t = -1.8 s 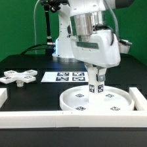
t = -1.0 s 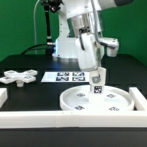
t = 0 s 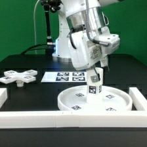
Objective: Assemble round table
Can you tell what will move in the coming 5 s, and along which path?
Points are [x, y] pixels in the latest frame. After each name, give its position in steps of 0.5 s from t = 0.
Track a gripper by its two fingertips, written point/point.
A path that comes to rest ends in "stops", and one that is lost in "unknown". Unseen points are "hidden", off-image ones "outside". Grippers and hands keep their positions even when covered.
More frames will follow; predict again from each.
gripper: [105, 74]/[97, 81] [101, 75]/[102, 81] [95, 74]/[112, 77] [92, 76]/[114, 75] [88, 79]/[113, 75] [88, 80]/[110, 74] [92, 81]/[106, 74] [93, 80]/[103, 75] [92, 80]/[102, 76] [91, 79]/[104, 76] [87, 80]/[108, 75]

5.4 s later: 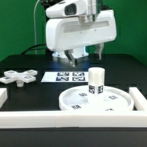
gripper: [75, 66]/[94, 61] [67, 66]/[86, 61] [62, 66]/[80, 61] [38, 66]/[57, 61] [30, 67]/[49, 62] [13, 66]/[31, 62] [6, 68]/[25, 63] [3, 67]/[24, 64] [3, 68]/[23, 67] [7, 72]/[27, 71] [8, 74]/[28, 72]

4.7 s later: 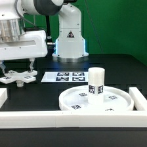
white cross-shaped table base: [19, 77] [18, 77] [17, 77] [16, 76] [16, 76] [16, 76] [16, 76] [16, 76] [16, 76] [17, 76] [17, 76]
gripper: [7, 73]/[27, 72] [9, 75]/[29, 74] [9, 77]/[29, 76] [9, 77]/[29, 76] [9, 73]/[28, 69] [10, 72]/[29, 68] [11, 72]/[30, 66] [6, 72]/[25, 66] [4, 76]/[23, 69] [7, 79]/[25, 72] [7, 80]/[25, 73]

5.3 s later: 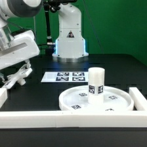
white cross-shaped table base: [17, 76] [18, 76] [18, 76] [18, 76] [29, 66] [40, 56] [47, 55] [62, 50] [68, 50] [81, 50] [91, 49]
gripper: [7, 80]/[25, 73] [7, 80]/[25, 73] [10, 79]/[23, 74] [10, 79]/[23, 74] [13, 75]/[25, 70] [36, 56]/[50, 53] [39, 55]/[53, 52] [52, 50]/[67, 47] [60, 50]/[74, 48] [70, 50]/[84, 49] [83, 49]/[95, 48]

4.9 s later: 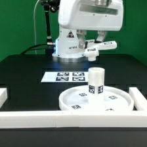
white cross-shaped table base: [92, 49] [91, 51] [96, 52] [97, 57] [95, 58] [96, 59] [97, 61] [96, 62] stops
gripper: [85, 48]/[96, 48] [85, 50]/[96, 49] [91, 50]/[100, 50] [93, 55]/[101, 54] [91, 57]/[99, 56] [92, 57]/[99, 56] [93, 60]/[101, 59] [92, 62]/[100, 61] [91, 62]/[102, 60] [91, 54]/[102, 52] [89, 46]/[103, 43]

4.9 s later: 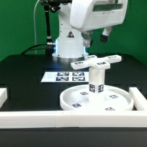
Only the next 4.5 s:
gripper: [89, 46]/[102, 42] [90, 47]/[107, 40] [92, 47]/[110, 39] [91, 53]/[106, 45] [90, 57]/[104, 49] [89, 63]/[104, 55] [88, 66]/[102, 58] [90, 65]/[101, 59] [91, 65]/[101, 59] [88, 65]/[102, 60]

